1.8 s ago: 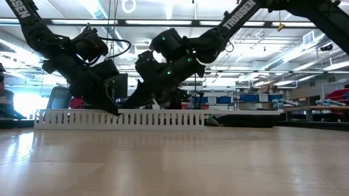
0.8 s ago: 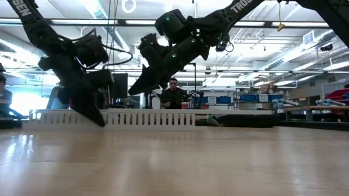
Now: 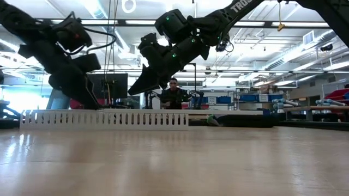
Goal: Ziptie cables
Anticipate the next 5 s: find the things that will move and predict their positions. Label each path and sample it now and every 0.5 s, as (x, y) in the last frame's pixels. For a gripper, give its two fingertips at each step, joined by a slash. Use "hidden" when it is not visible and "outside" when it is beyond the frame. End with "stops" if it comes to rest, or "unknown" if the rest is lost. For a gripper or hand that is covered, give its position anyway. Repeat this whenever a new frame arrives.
white slotted cable duct: (104, 120) (104, 120) (115, 120) (124, 119) (130, 119) stops
long white duct cover: (183, 112) (183, 112) (192, 112) (202, 112) (205, 112) (200, 112) stops
robot's left gripper: (100, 109)/(97, 108) (98, 114)/(95, 114) (109, 114)/(107, 112) (120, 115)/(118, 113) (125, 111)/(124, 109) (125, 112)/(123, 110) (123, 114)/(122, 110) (122, 108)/(120, 104) (105, 112)/(102, 109) (104, 114)/(103, 112) (111, 121)/(109, 120)
robot's right gripper: (129, 92)/(129, 92) (128, 91)/(128, 91) (138, 101)/(138, 101) (148, 108)/(148, 108) (150, 95)/(150, 95) (135, 106)/(135, 106) (136, 78)/(136, 78) (139, 82)/(139, 82) (140, 83)/(140, 83) (140, 83)/(140, 83) (143, 87)/(143, 87)

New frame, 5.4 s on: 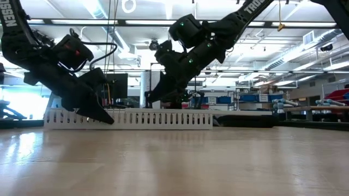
white slotted cable duct: (128, 119) (128, 120) (129, 120) (129, 120) (129, 119) (129, 120) (129, 120) (129, 120) (130, 120) (136, 120) (161, 120)
long white duct cover: (198, 112) (198, 112) (198, 112) (196, 111) (182, 111) (182, 112) (182, 112) (182, 112) (183, 112) (188, 112) (215, 112)
robot's left gripper: (114, 123)/(112, 123) (115, 122)/(113, 122) (115, 122)/(113, 122) (115, 122)/(112, 122) (115, 122)/(113, 121) (115, 122)/(112, 121) (107, 117)/(104, 115) (98, 116)/(95, 113) (96, 121)/(94, 119) (102, 119)/(100, 118) (122, 120)/(120, 119)
robot's right gripper: (147, 99)/(147, 99) (148, 110)/(148, 110) (125, 110)/(125, 110) (151, 118)/(151, 118) (127, 85)/(127, 85) (127, 84)/(127, 84) (129, 87)/(129, 87) (132, 90)/(132, 90) (136, 96)/(136, 96) (146, 89)/(146, 89) (181, 97)/(181, 97)

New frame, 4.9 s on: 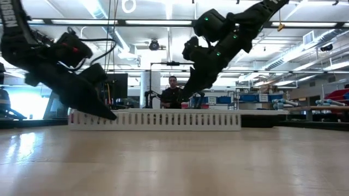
white slotted cable duct: (154, 120) (185, 121) (196, 121) stops
long white duct cover: (208, 112) (240, 112) (234, 112) (233, 112) (233, 112) (233, 112) (233, 112) (232, 112) (230, 112) (227, 112) (222, 112)
robot's left gripper: (116, 120)/(114, 118) (149, 123)/(147, 123) (154, 121)/(153, 121) (154, 121)/(153, 120) (151, 114)/(149, 113) (136, 111)/(134, 110) (137, 117)/(135, 117) stops
robot's right gripper: (179, 96)/(179, 96) (189, 104)/(189, 104) (180, 119)/(180, 119) (164, 78)/(164, 78) (165, 77)/(165, 77) (164, 77)/(164, 77) (167, 80)/(167, 80) (188, 103)/(188, 103) (150, 105)/(150, 105) (177, 109)/(177, 109) (148, 85)/(148, 85)

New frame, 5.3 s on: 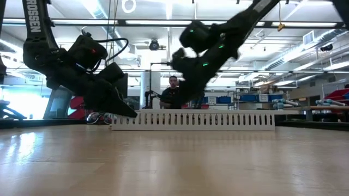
robot's left gripper: (137, 117)/(136, 116) (138, 116)/(137, 115) (137, 117)/(136, 116) (124, 109)/(121, 105) (129, 111)/(126, 111) (129, 111)/(126, 111) (130, 109)/(128, 109) (126, 115)/(123, 117) (134, 123)/(132, 126) (138, 122)/(136, 125) (138, 122)/(136, 125)
robot's right gripper: (175, 109)/(175, 109) (140, 81)/(140, 81) (148, 72)/(148, 72) (149, 73)/(149, 73) (149, 73)/(149, 73) (150, 75)/(150, 75) (150, 75)/(150, 75) (151, 76)/(151, 76) (152, 77)/(152, 77) (162, 96)/(162, 96) (135, 115)/(135, 115)

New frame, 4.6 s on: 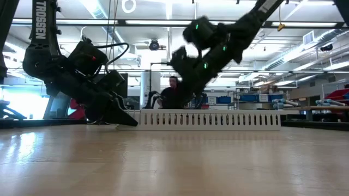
long white duct cover: (219, 112) (218, 112) (215, 112) (212, 112) (206, 112) (203, 112) (203, 112) (201, 112) (198, 111) (197, 111) (194, 112)
robot's right gripper: (165, 103)/(165, 103) (136, 108)/(136, 108) (153, 120)/(153, 120) (144, 89)/(144, 89) (136, 116)/(136, 116) (171, 99)/(171, 99) (135, 96)/(135, 96) (162, 110)/(162, 110) (138, 92)/(138, 92) (148, 115)/(148, 115) (146, 82)/(146, 82)

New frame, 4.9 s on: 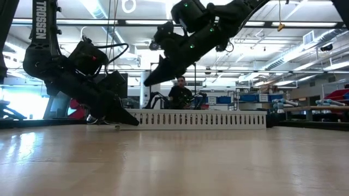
robot's left gripper: (138, 122)/(138, 124) (137, 123)/(137, 124) (134, 100)/(133, 98) (121, 81)/(119, 76) (120, 70)/(119, 65) (112, 69)/(111, 64) (99, 69)/(99, 63) (92, 68)/(92, 63) (94, 60)/(94, 55) (94, 53)/(94, 48) (98, 63)/(98, 58)
robot's right gripper: (143, 83)/(143, 83) (156, 86)/(156, 86) (165, 88)/(165, 88) (184, 92)/(184, 92) (220, 73)/(220, 73) (234, 78)/(234, 78) (245, 77)/(245, 77) (264, 83)/(264, 83) (266, 66)/(266, 66) (270, 65)/(270, 65) (273, 75)/(273, 75)

